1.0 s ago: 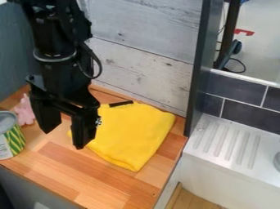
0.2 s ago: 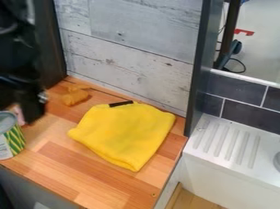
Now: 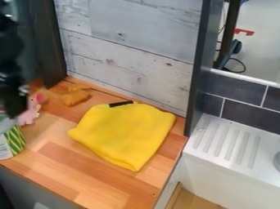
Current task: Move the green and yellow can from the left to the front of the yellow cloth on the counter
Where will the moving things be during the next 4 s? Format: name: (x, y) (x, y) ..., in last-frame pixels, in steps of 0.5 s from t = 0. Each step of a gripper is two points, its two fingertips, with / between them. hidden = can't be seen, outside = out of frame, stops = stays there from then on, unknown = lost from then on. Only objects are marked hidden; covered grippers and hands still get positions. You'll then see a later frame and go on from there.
green and yellow can: (3, 135) (3, 135) (3, 135) (3, 135) (6, 135) (29, 144) (47, 154) (60, 163) (74, 172)
black robot gripper: (0, 105)/(12, 117) outside outside outside (0, 122)/(9, 130) (14, 130)/(31, 139) (23, 128)/(43, 138) (29, 122)/(50, 133) (34, 116)/(57, 129)

